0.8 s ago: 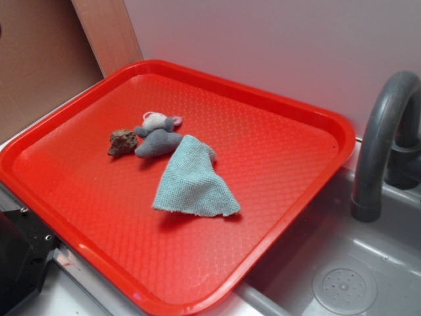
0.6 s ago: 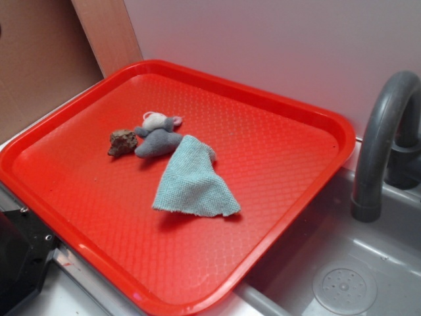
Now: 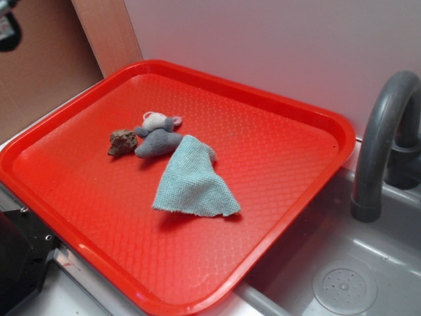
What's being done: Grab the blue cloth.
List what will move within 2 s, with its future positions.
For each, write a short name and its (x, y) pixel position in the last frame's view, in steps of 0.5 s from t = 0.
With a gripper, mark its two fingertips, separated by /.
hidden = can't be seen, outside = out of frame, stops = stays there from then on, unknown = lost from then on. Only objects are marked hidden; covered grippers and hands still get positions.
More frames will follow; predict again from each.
robot's right gripper: outside/(7, 30) (71, 30)/(97, 35) (139, 108)/(173, 126) (179, 161)/(209, 185) (173, 186)/(197, 209)

